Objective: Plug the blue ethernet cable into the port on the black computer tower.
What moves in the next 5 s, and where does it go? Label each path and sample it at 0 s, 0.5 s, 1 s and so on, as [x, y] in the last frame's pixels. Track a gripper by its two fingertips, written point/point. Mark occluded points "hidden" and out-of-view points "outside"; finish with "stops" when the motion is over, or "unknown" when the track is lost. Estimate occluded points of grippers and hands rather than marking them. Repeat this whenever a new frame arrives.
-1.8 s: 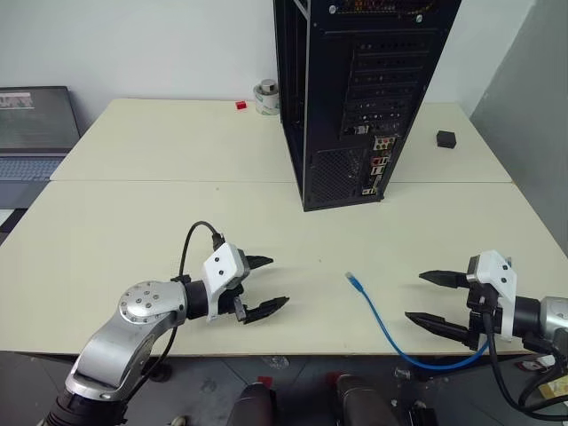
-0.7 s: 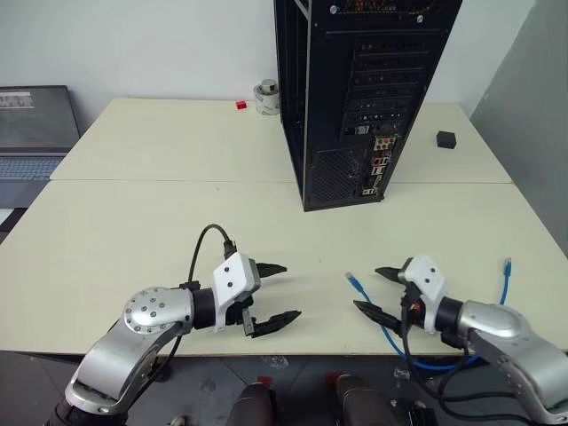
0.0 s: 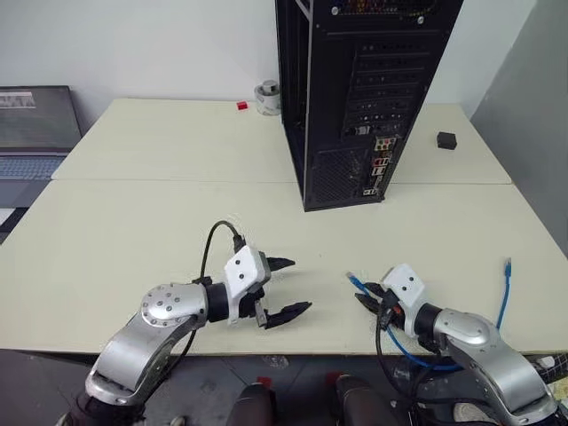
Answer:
blue ethernet cable: [433, 324] [426, 311] [420, 306] [419, 305] [419, 306] [419, 302] [418, 292] [417, 287] [417, 288] [417, 288] [431, 277]
left gripper: [296, 263]/[312, 304] [301, 262]/[311, 303] [306, 263]/[311, 304] [309, 276]/[311, 292] [312, 282]/[313, 291] [314, 275]/[314, 285] [315, 260]/[312, 272] [313, 254]/[310, 266] [311, 252]/[309, 264] [313, 255]/[313, 270] [313, 236]/[326, 257]
right gripper: [363, 284]/[355, 294] [342, 276]/[339, 283] [327, 278]/[326, 286] [321, 282]/[320, 289] [323, 278]/[324, 297] [332, 265]/[329, 296] [335, 250]/[326, 285] [321, 253]/[314, 277] [316, 256]/[314, 264] [317, 257]/[315, 264] [345, 227]/[343, 233]

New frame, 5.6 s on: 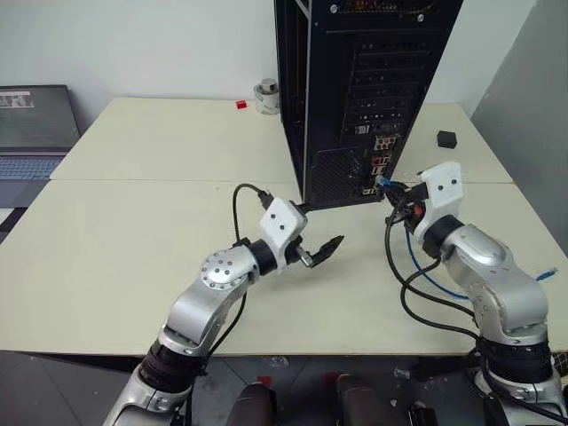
blue ethernet cable: [451, 260] [455, 256] [454, 254] [453, 253] [451, 252] [449, 251] [446, 250] [444, 250] stops
left gripper: [312, 206]/[344, 236] [311, 199]/[347, 226] [311, 198]/[346, 226] [310, 198]/[345, 225] [308, 197]/[343, 224] [307, 196]/[341, 223] [306, 196]/[339, 223] [305, 196]/[339, 224] [307, 195]/[340, 222] [304, 191]/[336, 219] [300, 188]/[329, 216]
right gripper: [387, 181]/[384, 186] [386, 174]/[383, 179] [385, 168]/[382, 173] [384, 165]/[381, 170] [382, 165]/[379, 170] [380, 165]/[377, 170] [376, 165]/[374, 170] [373, 164]/[371, 170] [375, 161]/[372, 167] [376, 162]/[373, 171] [377, 163]/[373, 177]

